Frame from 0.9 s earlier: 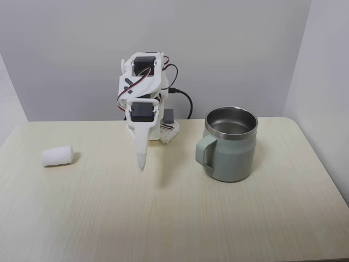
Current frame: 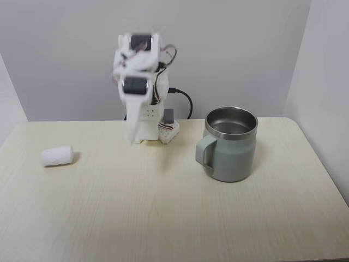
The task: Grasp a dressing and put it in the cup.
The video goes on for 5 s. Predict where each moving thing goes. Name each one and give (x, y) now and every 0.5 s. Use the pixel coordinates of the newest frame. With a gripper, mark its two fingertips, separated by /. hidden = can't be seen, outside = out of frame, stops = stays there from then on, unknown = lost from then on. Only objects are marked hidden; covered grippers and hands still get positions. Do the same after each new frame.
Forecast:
white gauze roll: (57, 156) (57, 156) (57, 156) (57, 154) (57, 144) (71, 116) (151, 100) (218, 105) (232, 112) hidden hidden
white robot gripper: (131, 145)/(133, 143) (93, 140)/(94, 136) (59, 143)/(62, 136) (51, 161)/(58, 150) (51, 150)/(56, 141) (64, 120)/(70, 113) (149, 104)/(148, 99) (222, 109)/(211, 109) (239, 115)/(225, 117) (244, 111)/(224, 114) (247, 110)/(223, 112)

